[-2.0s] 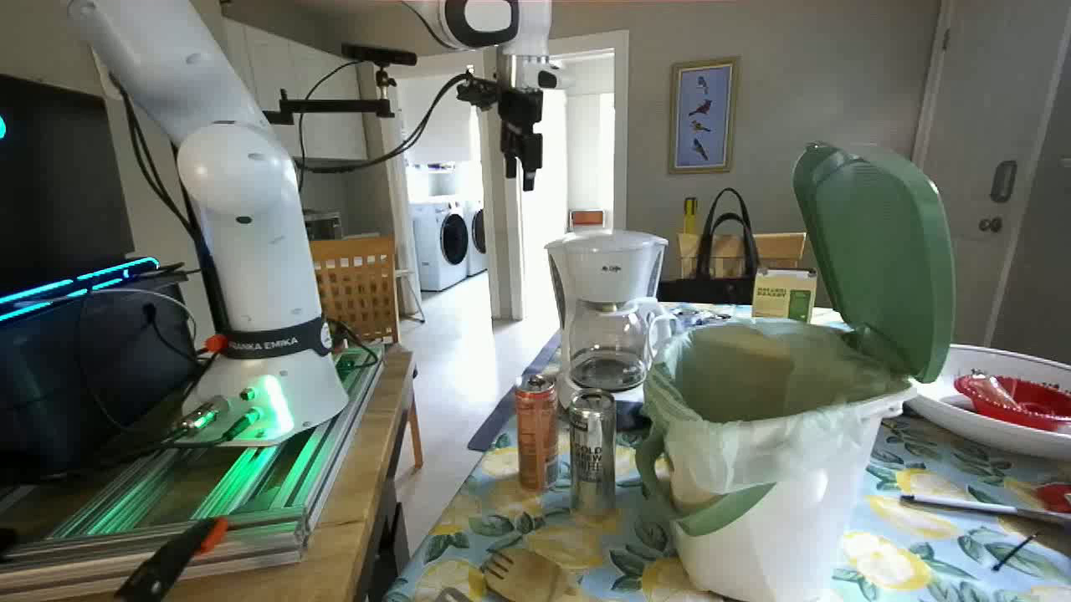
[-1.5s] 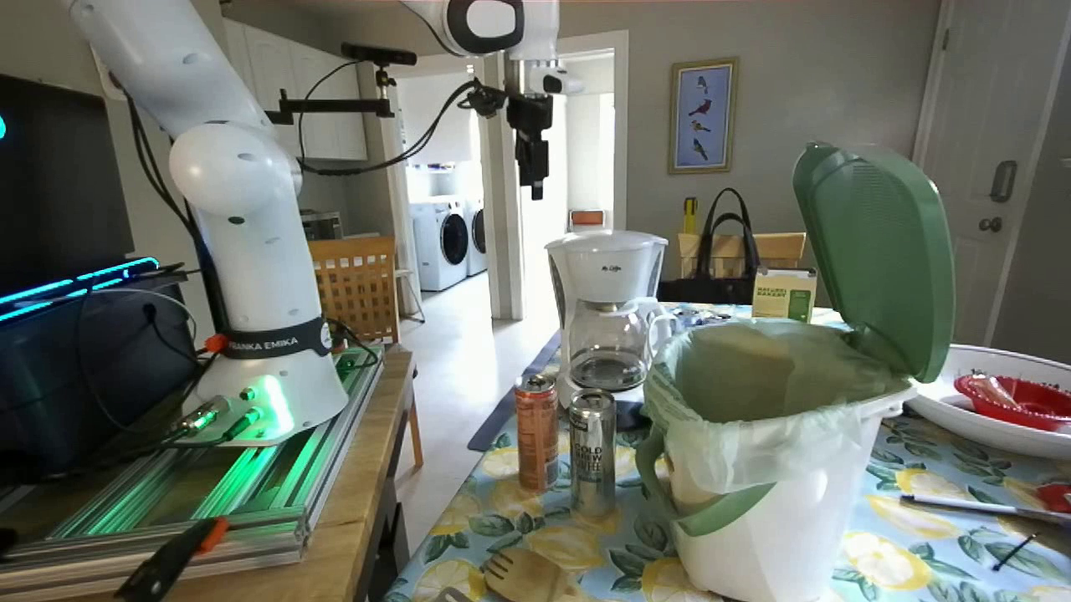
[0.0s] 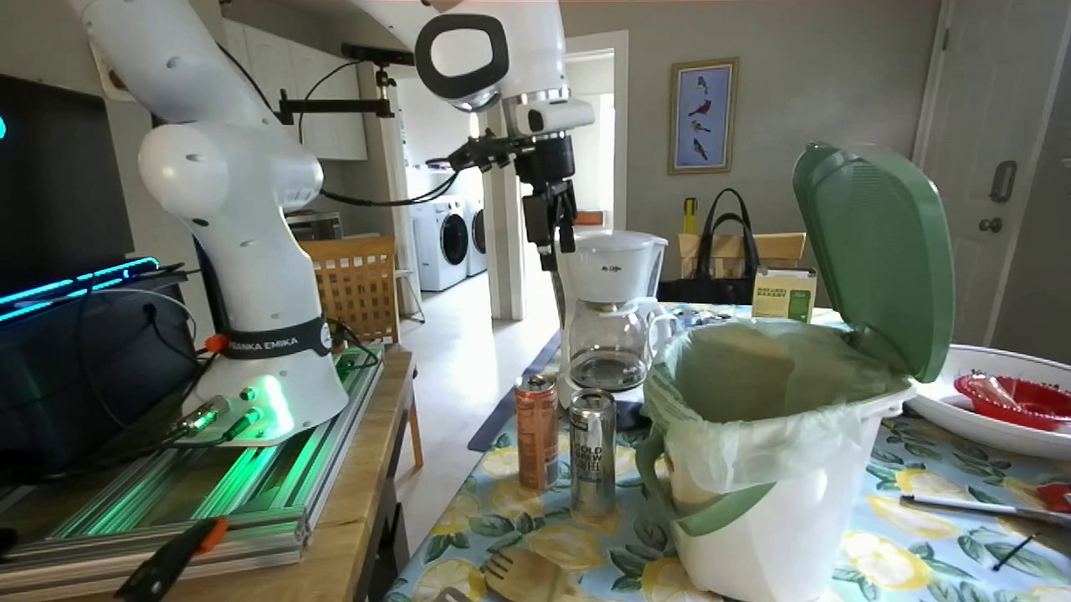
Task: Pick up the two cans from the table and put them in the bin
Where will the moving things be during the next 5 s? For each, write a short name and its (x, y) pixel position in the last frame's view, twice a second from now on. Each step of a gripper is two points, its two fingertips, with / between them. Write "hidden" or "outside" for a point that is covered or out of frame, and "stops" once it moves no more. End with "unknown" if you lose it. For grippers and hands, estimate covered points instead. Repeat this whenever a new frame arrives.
orange can: (537, 433) (537, 433) (537, 433) (537, 433) (537, 433) (537, 433) (537, 433) (537, 433) (546, 429) (558, 372) (580, 310)
gripper: (552, 270)/(569, 253) (553, 302)/(578, 281) (531, 343)/(556, 320) (515, 370)/(535, 345) (504, 388)/(522, 364) (512, 393)/(527, 369) (521, 396)/(536, 371) (529, 404)/(541, 380) (537, 401)/(546, 384) (554, 340)/(561, 328) (568, 269)/(576, 263)

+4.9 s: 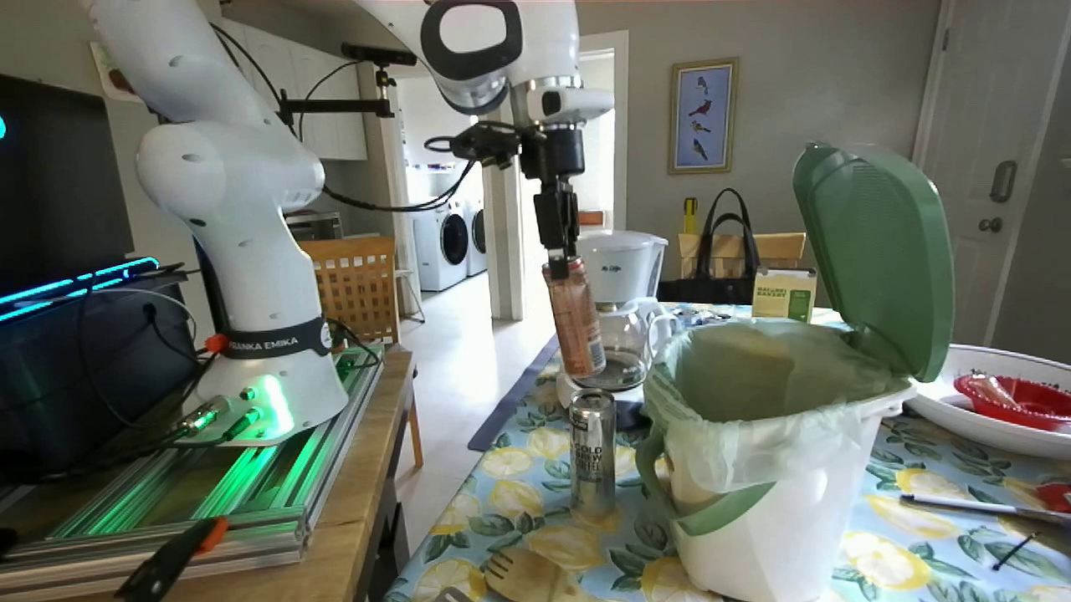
orange can: (574, 318) (623, 259) (678, 226) (703, 268) (711, 312) (729, 398) (731, 406) stops
gripper: (563, 277)/(571, 271) (602, 207)/(612, 207) (651, 176)/(658, 177) (678, 224)/(681, 219) (690, 262)/(689, 254) (694, 261)/(690, 250) (614, 283)/(630, 267) (566, 317)/(592, 300) (567, 340)/(590, 321) (570, 371)/(594, 349) (580, 398)/(601, 370)

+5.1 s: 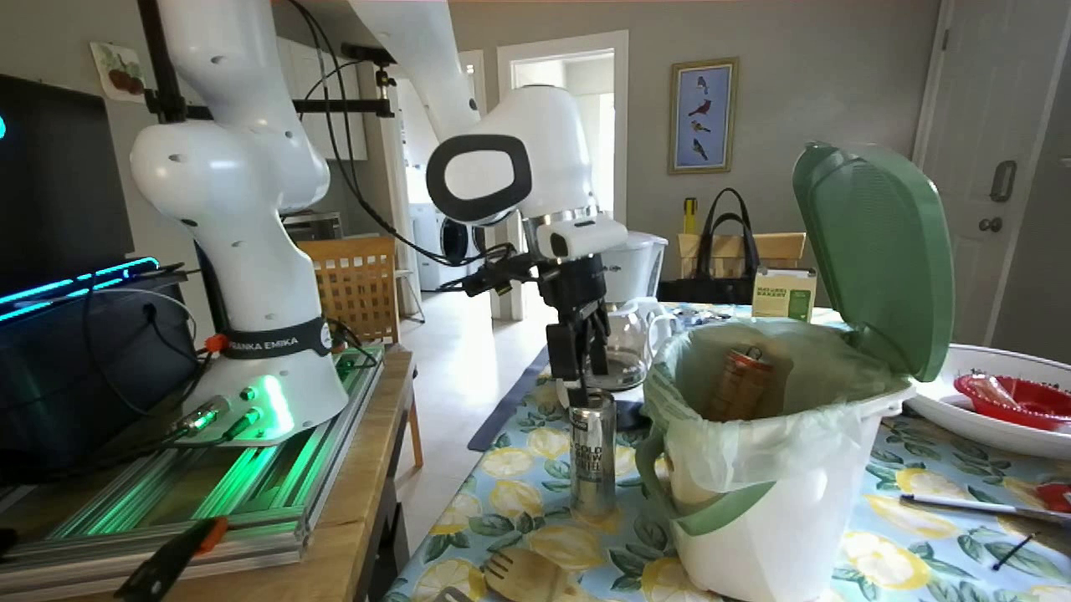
silver cold brew can: (592, 455) (593, 454) (603, 432) (608, 362) (613, 293) (643, 290) (677, 298) (710, 309) (741, 372) (772, 435) (787, 465)
gripper: (582, 404)/(601, 375) (584, 422)/(599, 396) (598, 403)/(609, 383) (596, 328)/(609, 313) (597, 250)/(613, 242) (620, 200)/(641, 194) (660, 205)/(680, 197) (684, 263)/(698, 250) (691, 278)/(708, 257) (716, 192)/(729, 179) (717, 133)/(751, 113)

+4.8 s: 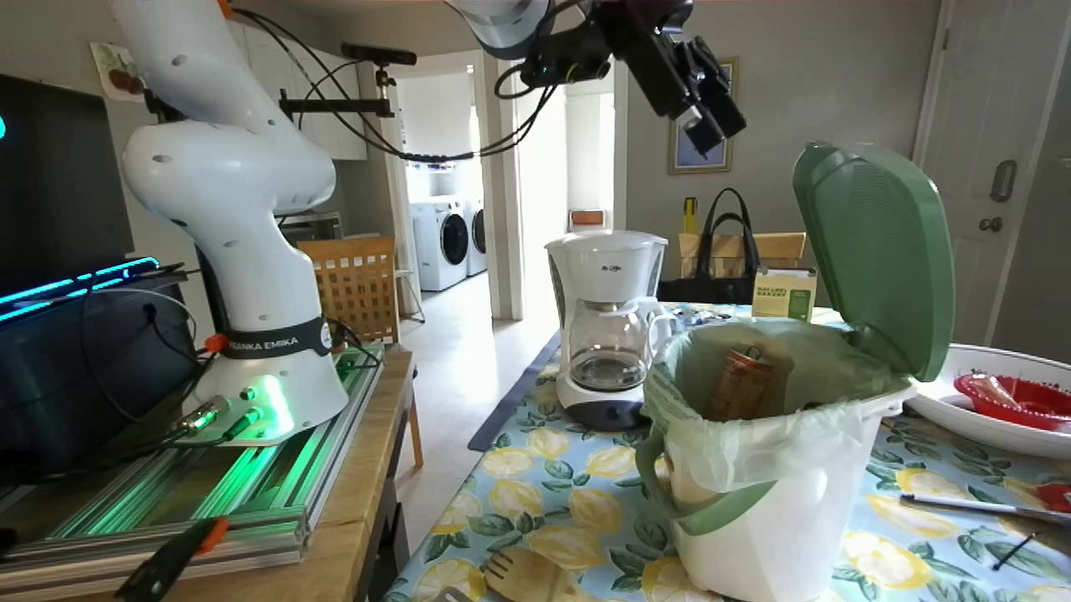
green bin lid: (875, 259) (875, 259) (875, 259) (875, 259) (875, 259) (875, 259) (875, 259) (871, 259) (850, 266) (816, 289) (770, 368)
gripper: (715, 146)/(739, 132) (723, 123)/(771, 94) (723, 128)/(771, 98) (724, 158)/(775, 124) (751, 137)/(814, 91) (763, 179)/(832, 129) (796, 174)/(866, 120) (792, 211)/(870, 162) (753, 214)/(832, 176) (705, 231)/(781, 207) (650, 241)/(717, 229)

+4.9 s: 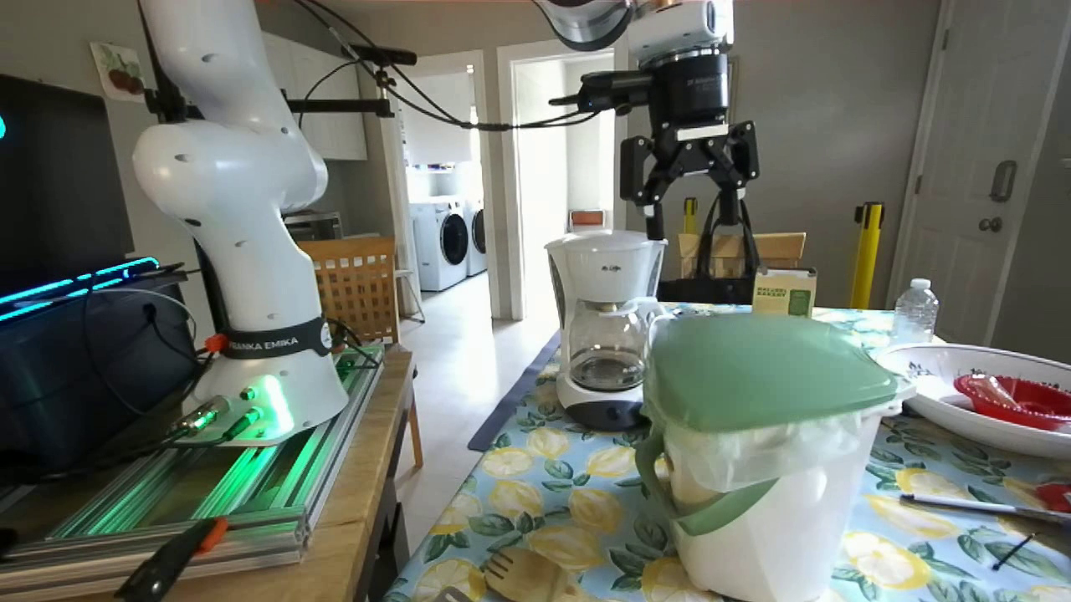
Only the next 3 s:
gripper: (658, 240)/(726, 227) (620, 247)/(679, 237) (633, 248)/(670, 234) (665, 251)/(680, 235) stops

